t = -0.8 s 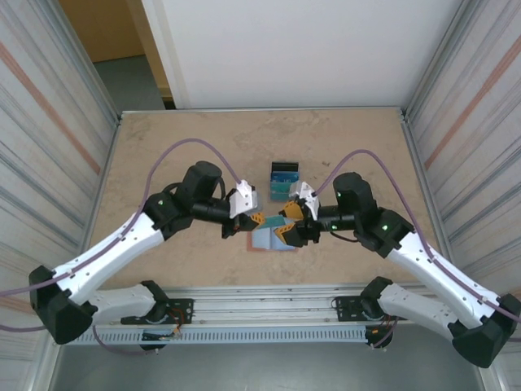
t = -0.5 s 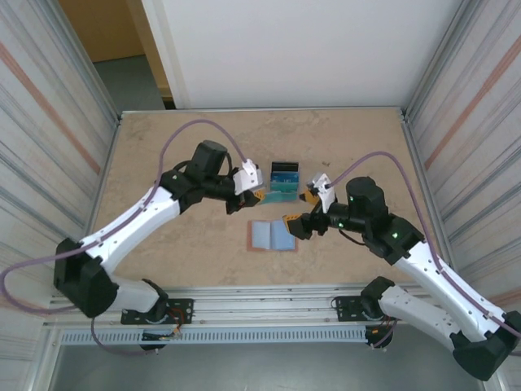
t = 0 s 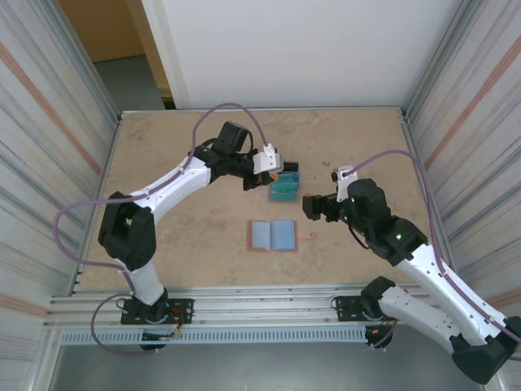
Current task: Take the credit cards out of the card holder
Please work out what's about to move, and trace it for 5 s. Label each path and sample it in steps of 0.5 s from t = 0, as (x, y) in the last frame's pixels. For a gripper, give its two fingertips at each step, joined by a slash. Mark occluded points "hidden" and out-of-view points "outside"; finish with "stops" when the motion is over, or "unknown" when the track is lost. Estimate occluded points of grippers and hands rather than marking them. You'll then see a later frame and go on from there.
teal credit card: (284, 178) (287, 180) (287, 178) (287, 182) (287, 187) stops
robot's left gripper: (277, 177)/(277, 177) (281, 179)/(281, 179) (284, 176)/(284, 176) (283, 180)/(283, 180) (284, 186)/(284, 186) (286, 187)/(286, 189) (285, 181)/(285, 184) (264, 180)/(266, 187) (192, 181)/(219, 199) (155, 191)/(186, 195) (150, 190)/(181, 191)
robot's right gripper: (308, 191)/(338, 186) (321, 186)/(352, 186) (323, 185)/(354, 185) (322, 185)/(353, 186) (322, 186)/(353, 187) (321, 187)/(352, 187) (321, 187)/(351, 187) (325, 188)/(356, 189) (330, 191)/(361, 192) (341, 185)/(373, 187) (352, 184)/(381, 189)

